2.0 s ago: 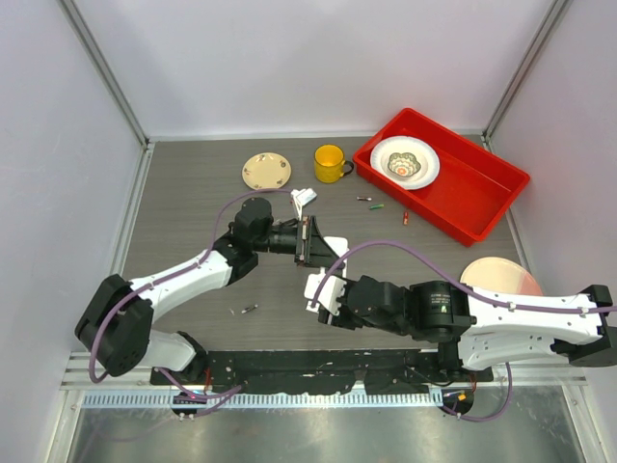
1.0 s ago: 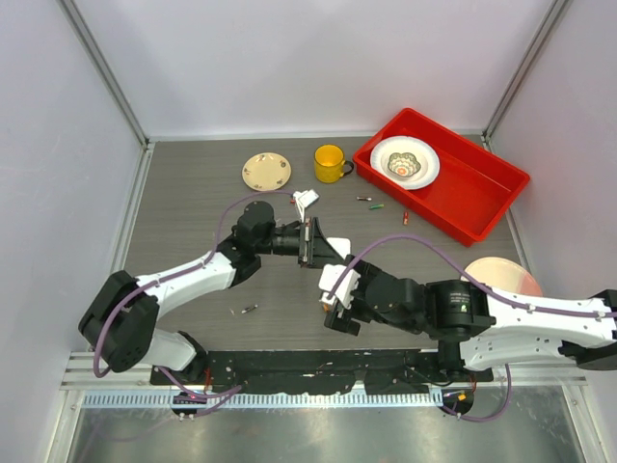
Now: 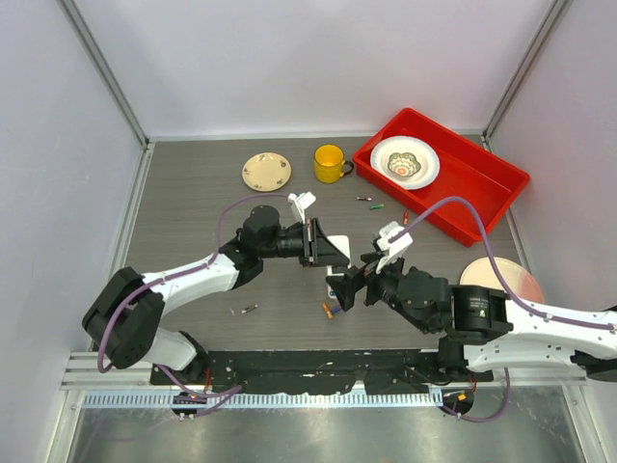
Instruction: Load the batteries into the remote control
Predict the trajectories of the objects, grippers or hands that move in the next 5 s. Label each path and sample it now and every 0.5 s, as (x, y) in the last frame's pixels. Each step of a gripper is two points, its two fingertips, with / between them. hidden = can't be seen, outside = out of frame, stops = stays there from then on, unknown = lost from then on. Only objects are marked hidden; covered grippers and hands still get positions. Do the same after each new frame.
white remote control: (337, 267) (336, 263) (336, 259) (336, 257) (336, 257) (336, 256) (336, 255) (335, 254) (334, 253) (331, 251) (329, 249)
robot's left gripper: (347, 261)/(349, 260) (344, 257)/(346, 256) (344, 251)/(346, 250) (344, 251)/(346, 250) (344, 251)/(346, 250) (344, 251)/(346, 250) (344, 249)/(345, 249) (343, 248)/(345, 248) (342, 247)/(343, 247) (340, 245)/(341, 244) (338, 244)/(339, 243)
robot's right gripper: (328, 276)/(361, 255) (326, 289)/(357, 273) (329, 290)/(358, 276) (330, 283)/(356, 272) (329, 284)/(354, 274) (330, 283)/(352, 274) (332, 281)/(349, 275) (333, 280)/(349, 274) (331, 279)/(347, 273) stops

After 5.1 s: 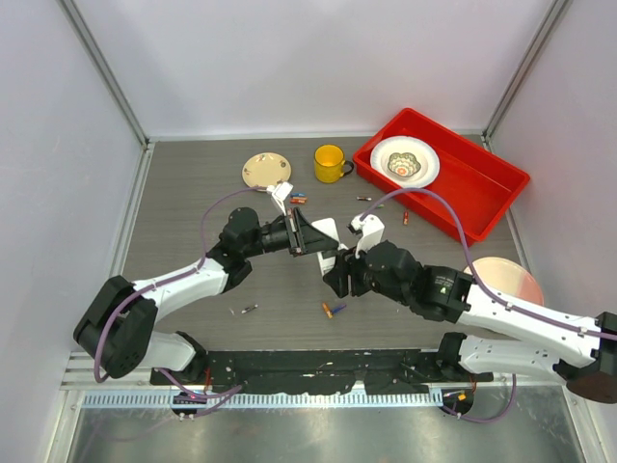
robot's left gripper: (337, 244)/(338, 243) (335, 245)/(337, 244) (337, 246)/(338, 245) (337, 246)/(339, 245) (338, 248)/(340, 247) (338, 248)/(340, 247) (339, 249)/(340, 247) (340, 247)/(341, 245) (340, 243)/(341, 241) (334, 243)/(335, 242) (328, 236)/(329, 234)
robot's right gripper: (326, 277)/(344, 268) (325, 277)/(343, 269) (327, 278)/(345, 270) (326, 279)/(344, 271) (327, 286)/(347, 274) (324, 290)/(350, 275) (321, 293)/(346, 277) (323, 283)/(348, 270) (324, 277)/(348, 269) (330, 267)/(350, 268) (331, 264)/(347, 267)

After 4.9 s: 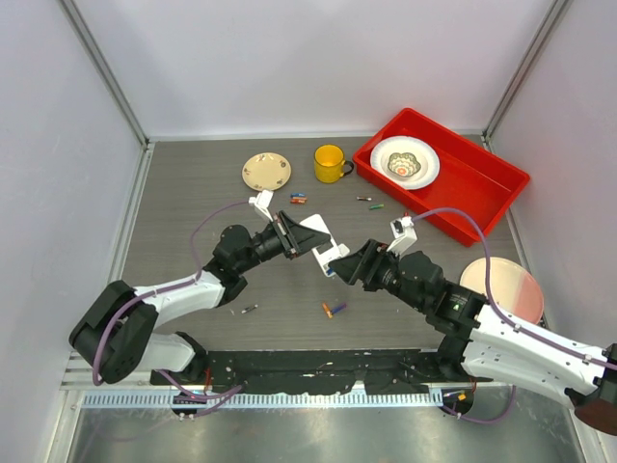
white remote control: (323, 245) (323, 244) (322, 243) (321, 243) (321, 243) (320, 244) (310, 246) (299, 249) (295, 243) (292, 239) (289, 236)
blue battery: (334, 270) (334, 269) (333, 268) (333, 268) (332, 267) (331, 268) (319, 266) (307, 269) hidden hidden (330, 267)
robot's left gripper: (328, 236)/(329, 235) (327, 235)/(328, 233) (326, 234)/(327, 233) (326, 234)/(327, 233) (326, 233)/(327, 232) (325, 234)/(326, 233) (311, 236)/(314, 235) (295, 243)/(300, 242) (292, 240)/(297, 239) (293, 231)/(298, 232) (288, 231)/(293, 232)
robot's right gripper: (331, 263)/(347, 266) (329, 261)/(343, 264) (326, 263)/(337, 266) (325, 265)/(334, 267) (327, 264)/(333, 266) (327, 264)/(342, 266) (354, 253)/(374, 254) (354, 266)/(374, 266) stops

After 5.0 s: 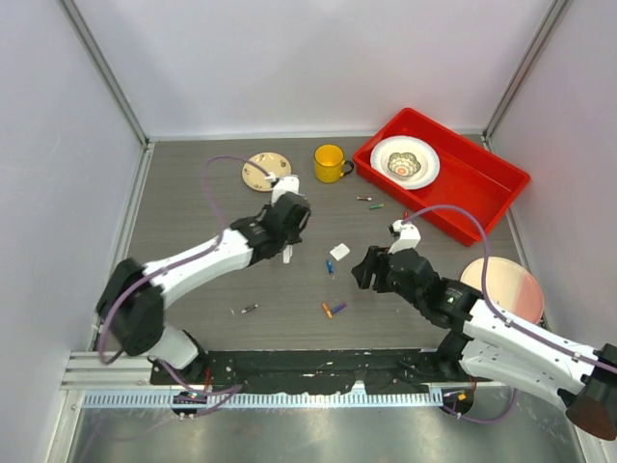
white remote control: (289, 236) (290, 259) (278, 267) (275, 267) (270, 264) (263, 261) (260, 263) (259, 264) stops
robot's left gripper: (286, 228)/(292, 228) (294, 252)/(297, 252) (281, 255)/(283, 255) (278, 255)/(280, 255) (274, 252)/(277, 252) (261, 247)/(263, 246) (260, 250)/(262, 250) (260, 253)/(262, 252) stops
robot's right gripper: (353, 271)/(374, 270) (339, 270)/(358, 267) (331, 264)/(343, 262) (335, 264)/(340, 263) (336, 264)/(338, 265) (345, 264)/(346, 266) (341, 265)/(343, 269) (336, 262)/(344, 273) (326, 246)/(335, 245) (332, 264)/(341, 255) (319, 272)/(343, 254)

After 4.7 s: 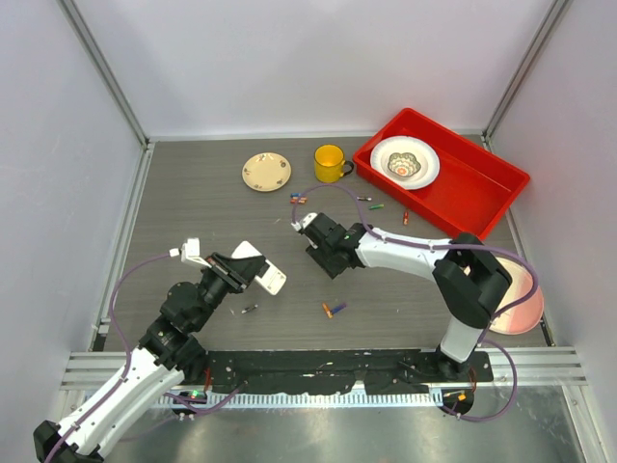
white remote control: (258, 268) (258, 269) (259, 269) (260, 270) (261, 271) (261, 272) (261, 272) (262, 272) (263, 273) (265, 277) (267, 281)
robot's left gripper: (260, 256)/(262, 255) (260, 257)/(263, 256) (260, 258)/(262, 257) (261, 260)/(264, 259) (262, 260)/(264, 259) (262, 261)/(265, 259) (263, 261)/(265, 260) (263, 262)/(265, 261) (263, 263)/(266, 261) (269, 268)/(271, 267) (269, 269)/(271, 268)
robot's right gripper: (332, 269)/(341, 260) (318, 272)/(342, 255) (325, 274)/(347, 260) (324, 270)/(343, 259) (327, 265)/(341, 259) (329, 265)/(344, 266) (326, 265)/(340, 272) (327, 264)/(344, 271) (324, 257)/(354, 264) (332, 250)/(353, 240) (324, 270)/(333, 263)

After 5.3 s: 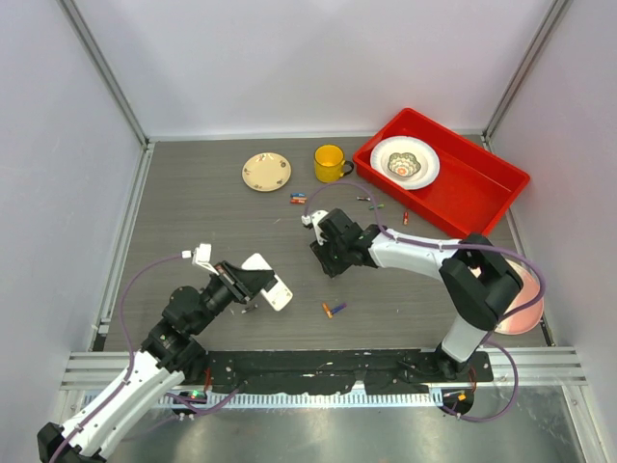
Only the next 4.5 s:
white remote control: (267, 282) (267, 282) (273, 282) (297, 278) (309, 278) (313, 278) stops
robot's left gripper: (269, 270)/(272, 270) (270, 270)/(272, 270) (271, 272)/(274, 272) (310, 265)/(312, 264) (325, 269)/(325, 268) (326, 272)/(326, 271) stops
robot's right gripper: (326, 272)/(333, 265) (327, 272)/(335, 266) (329, 265)/(330, 264) (322, 249)/(323, 247) (319, 300)/(320, 298) (314, 299)/(315, 297) (307, 301)/(307, 300) (307, 306)/(307, 304) stops

